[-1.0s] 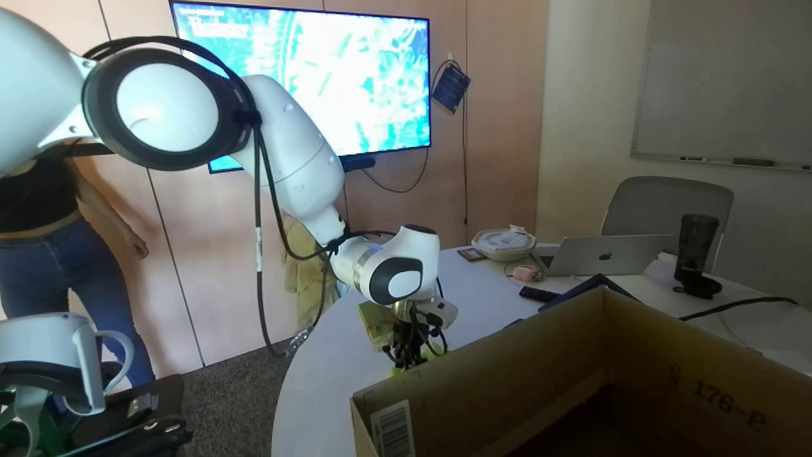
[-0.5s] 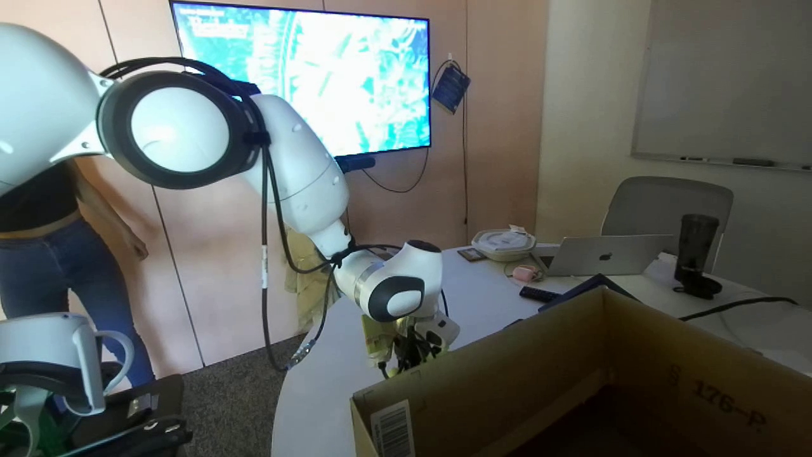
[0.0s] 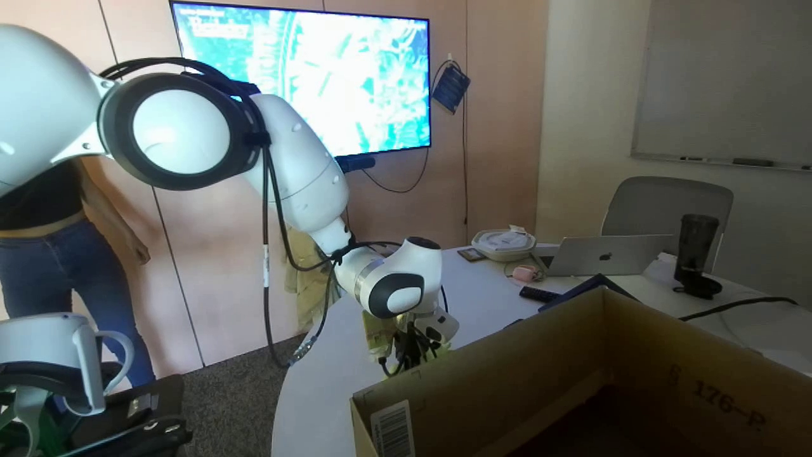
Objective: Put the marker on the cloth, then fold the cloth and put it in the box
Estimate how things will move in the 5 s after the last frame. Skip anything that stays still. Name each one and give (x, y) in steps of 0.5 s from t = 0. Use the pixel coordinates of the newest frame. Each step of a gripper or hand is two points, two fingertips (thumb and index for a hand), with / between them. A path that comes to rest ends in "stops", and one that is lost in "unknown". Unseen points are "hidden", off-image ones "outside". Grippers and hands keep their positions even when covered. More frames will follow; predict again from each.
yellow cloth: (431, 388) (433, 371) (456, 311) (494, 267) (524, 300) (552, 351) (530, 429) hidden hidden hidden hidden
human hand: (137, 258)/(145, 263) (144, 266)/(152, 271) (164, 265)/(170, 271) (149, 270)/(155, 277) (141, 272)/(148, 278) stops
gripper: (407, 402)/(403, 388) (411, 378)/(411, 377) (434, 318)/(433, 316) (467, 273)/(466, 271) (503, 258)/(504, 256) (501, 330)/(505, 328) (473, 408)/(492, 402) (438, 417)/(489, 401) (433, 357)/(478, 341) (413, 250)/(441, 239) (379, 183)/(395, 177)

